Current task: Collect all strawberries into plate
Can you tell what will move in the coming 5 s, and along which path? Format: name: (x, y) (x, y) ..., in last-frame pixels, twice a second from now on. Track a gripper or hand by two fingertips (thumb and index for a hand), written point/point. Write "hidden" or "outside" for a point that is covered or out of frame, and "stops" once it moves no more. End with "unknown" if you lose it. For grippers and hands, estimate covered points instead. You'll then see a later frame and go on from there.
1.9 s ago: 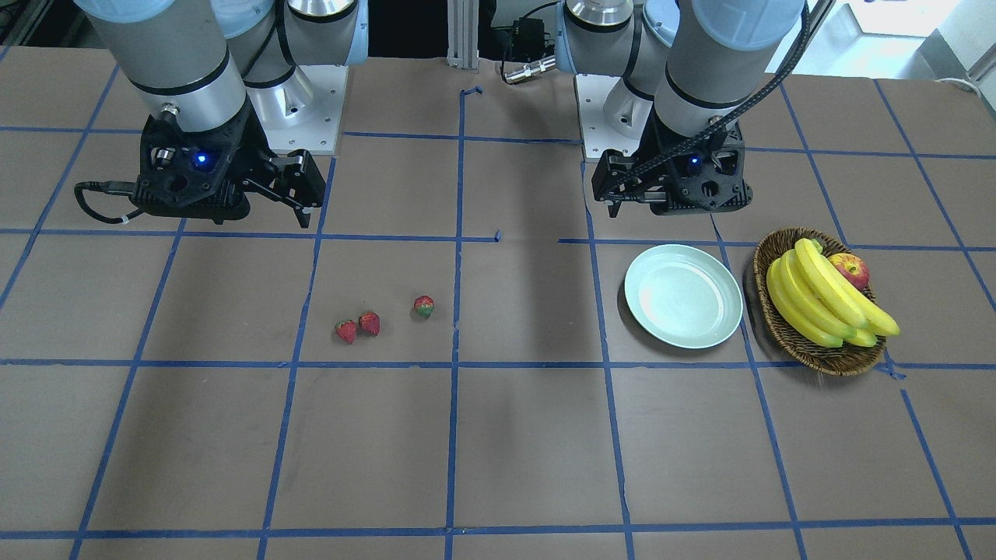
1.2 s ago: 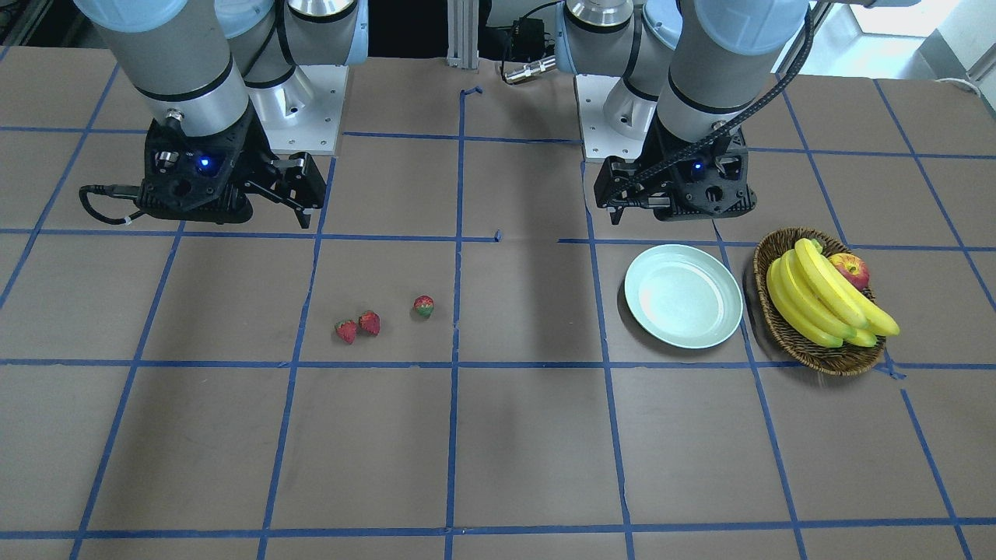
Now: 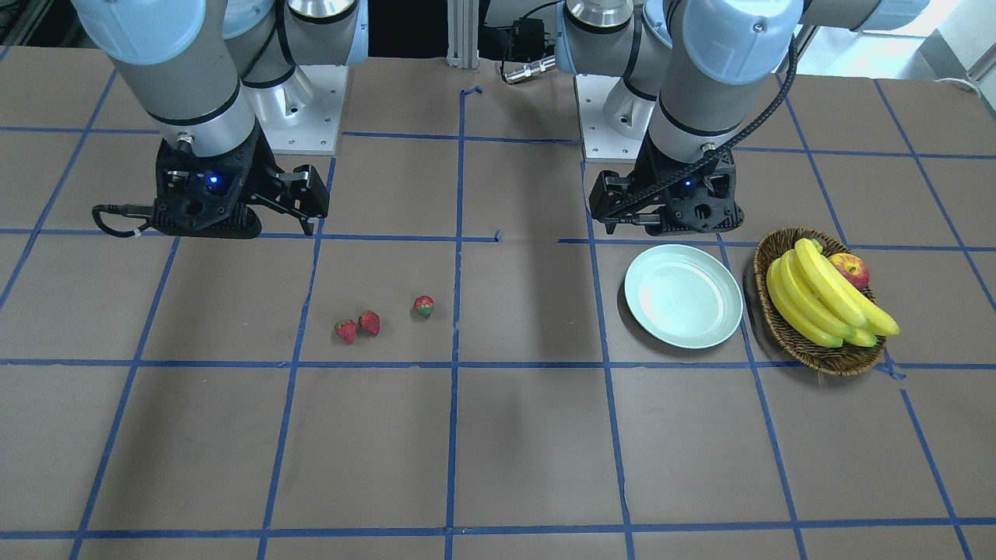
robot's right gripper: (309, 231)/(233, 227) (311, 234)/(236, 231) (316, 237)/(243, 235) (319, 246)/(247, 244) (326, 257)/(256, 255) (344, 309)/(281, 309) (365, 316)/(314, 318) (369, 316)/(323, 318) (359, 318)/(316, 320) (362, 323)/(320, 324) (358, 326)/(316, 328)

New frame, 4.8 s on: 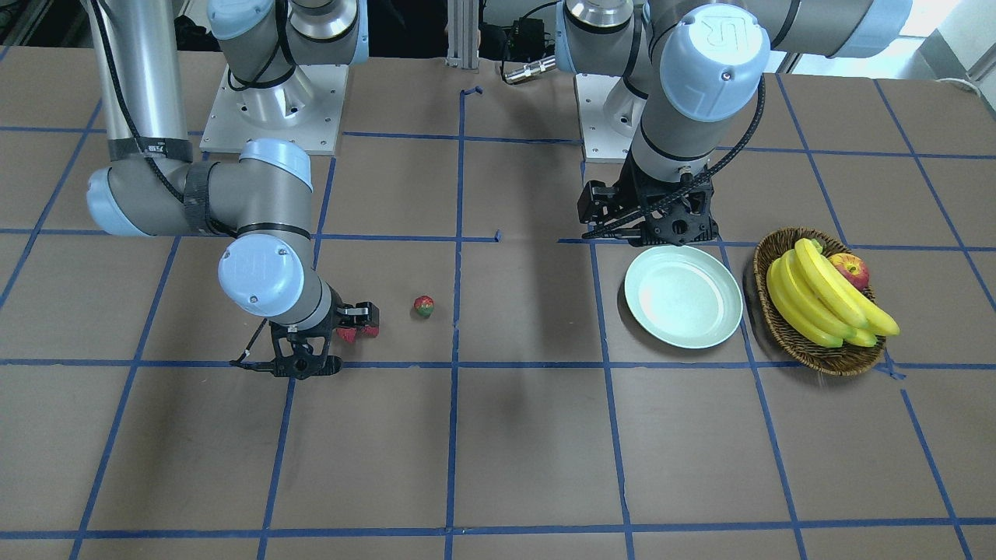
red strawberry: (346, 331) (346, 331) (346, 331) (346, 331) (346, 331) (346, 331) (346, 331) (346, 331) (370, 326) (402, 318) (433, 311)
human hand: outside (486, 34)/(490, 40) (496, 34)/(497, 44) (506, 34)/(503, 46) stops
robot's right gripper: (360, 326)/(318, 327) (357, 326)/(315, 328) (362, 335)/(320, 330) (367, 336)/(328, 324) (365, 330)/(328, 316) (359, 330)/(324, 317) (359, 333)/(323, 318) (356, 330)/(331, 321) (338, 335)/(320, 328) (342, 330)/(321, 322) (434, 309)/(413, 305)

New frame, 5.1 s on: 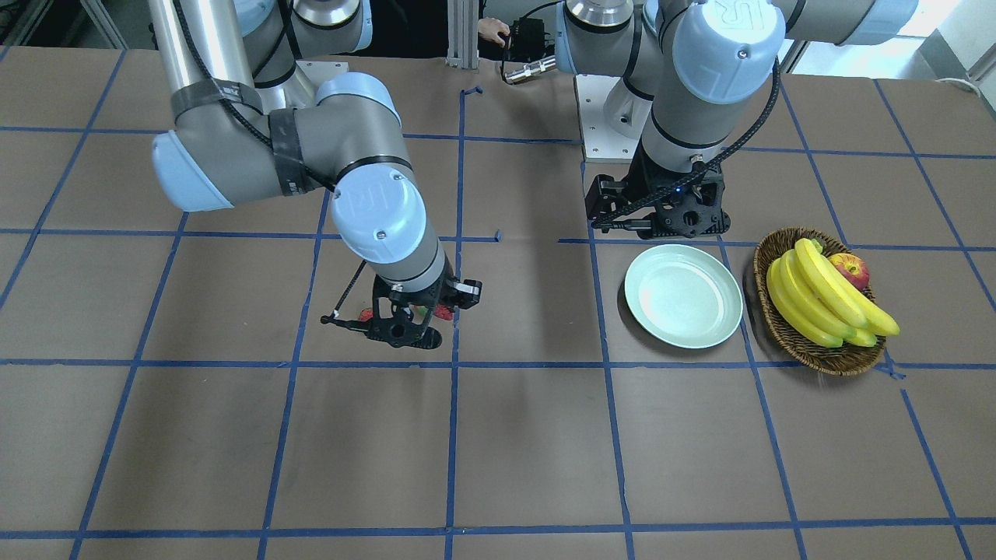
red strawberry: (440, 310) hidden hidden (484, 308) (484, 308) (484, 308) (484, 308) (484, 308) (484, 308) (484, 308) hidden
red strawberry: (367, 320) (367, 320) (367, 320) (367, 320) hidden hidden hidden hidden hidden (393, 324) (472, 305)
robot's left gripper: (671, 223)/(606, 227) (671, 223)/(606, 228) (668, 224)/(604, 229) (667, 225)/(602, 230) (666, 226)/(602, 231) (665, 227)/(601, 232) (664, 227)/(600, 232) (661, 227)/(598, 232) (660, 227)/(598, 232) (665, 228)/(601, 233) (713, 228)/(650, 239)
robot's right gripper: (451, 306)/(430, 303) (490, 303)/(470, 301) (488, 302)/(469, 300) (498, 302)/(457, 298) (444, 312)/(384, 309) (389, 318)/(331, 325) (389, 320)/(336, 329) (384, 317)/(345, 324) (374, 325)/(355, 328) (400, 328)/(378, 332) (483, 304)/(462, 307)

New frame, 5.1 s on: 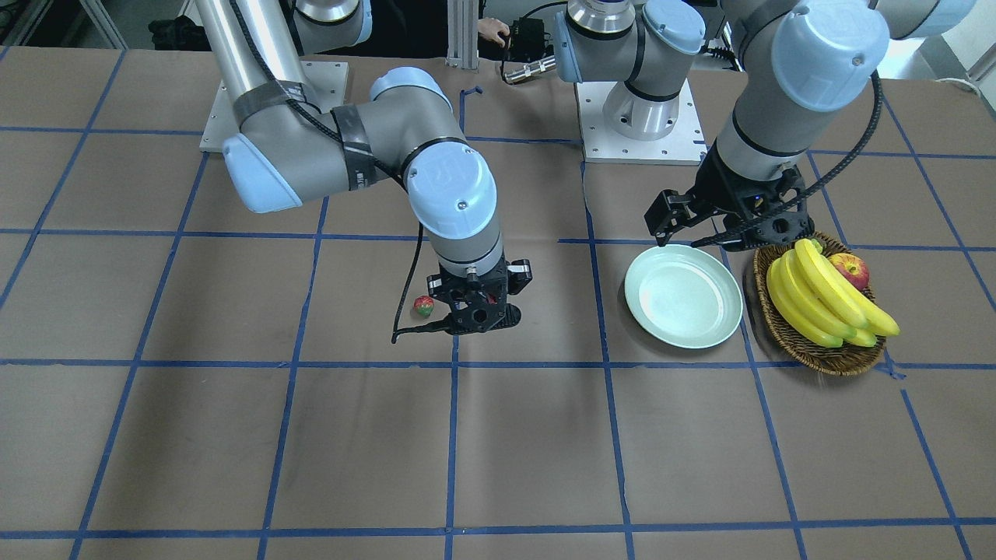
red strawberry: (492, 300) hidden hidden hidden hidden hidden hidden (528, 317) stops
robot's right gripper: (498, 301)/(477, 304) (534, 299)/(515, 302) (537, 307)/(519, 310) (543, 309)/(509, 316) (550, 302)/(495, 313) (479, 304)/(420, 318) (432, 300)/(377, 319) (431, 299)/(380, 317) (443, 300)/(393, 317) (434, 305)/(409, 314) (429, 310)/(410, 316)

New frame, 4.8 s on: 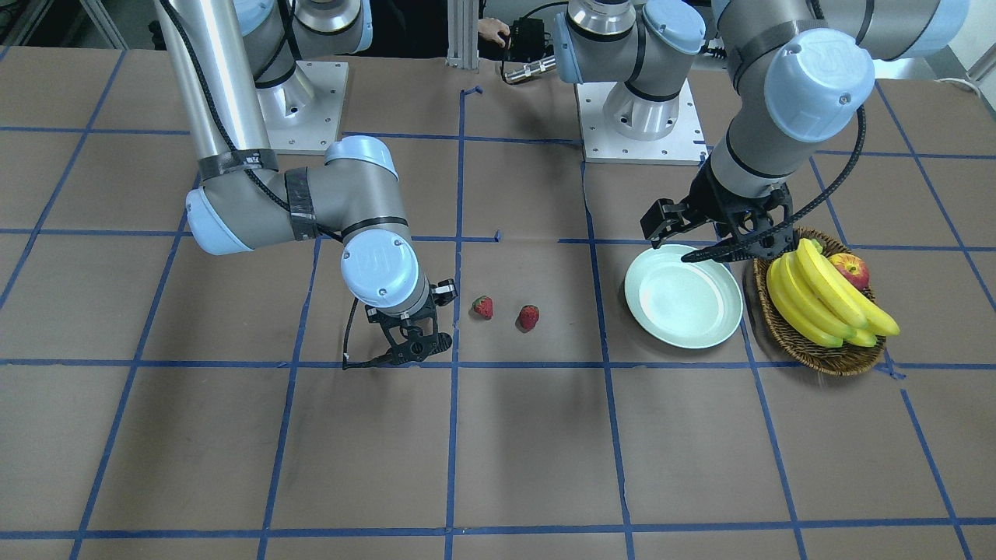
robot's left gripper: (716, 232)/(656, 243) (714, 232)/(654, 243) (715, 230)/(654, 240) (719, 228)/(659, 239) (715, 228)/(655, 238) (713, 229)/(654, 240) (712, 229)/(653, 240) (708, 232)/(650, 243) (694, 235)/(637, 248) (645, 261)/(589, 276) (601, 295)/(549, 309)
robot's right gripper: (429, 308)/(411, 313) (428, 325)/(408, 330) (463, 331)/(443, 336) (511, 324)/(492, 330) (520, 322)/(502, 327) (516, 319)/(497, 325) (526, 314)/(488, 326) (526, 296)/(470, 313) (460, 263)/(394, 278) (384, 239)/(311, 252) (347, 241)/(272, 253)

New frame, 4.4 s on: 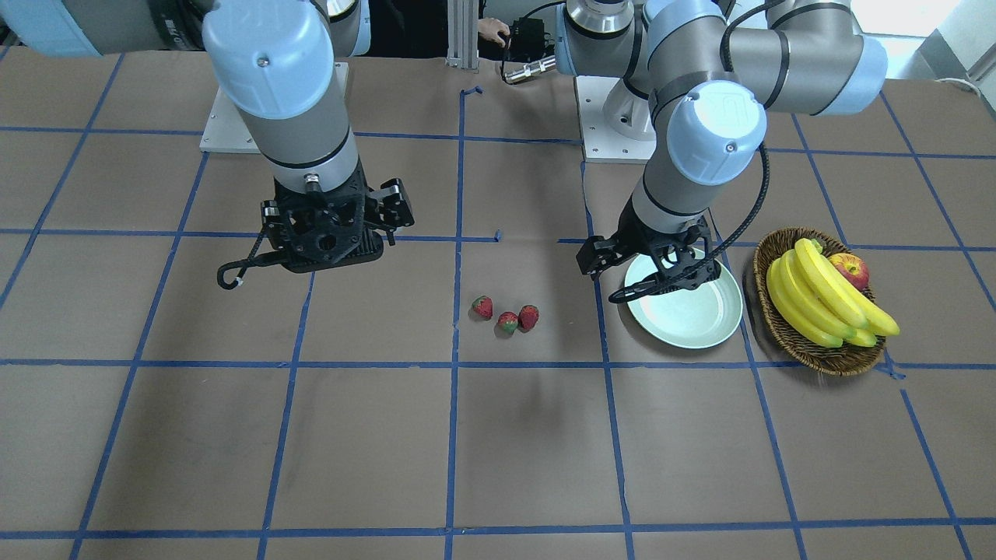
robot's left gripper: (652, 257)/(596, 273) (605, 291)/(552, 306) (575, 310)/(525, 312) (557, 313)/(505, 298) (551, 320)/(505, 297) (549, 321)/(509, 296) (537, 316)/(521, 305) (543, 318)/(527, 308) (596, 307)/(579, 298) (686, 289)/(668, 282) (700, 284)/(682, 276)
robot's right gripper: (392, 242)/(320, 254) (350, 240)/(276, 253) (338, 244)/(264, 255) (339, 247)/(266, 258) stops

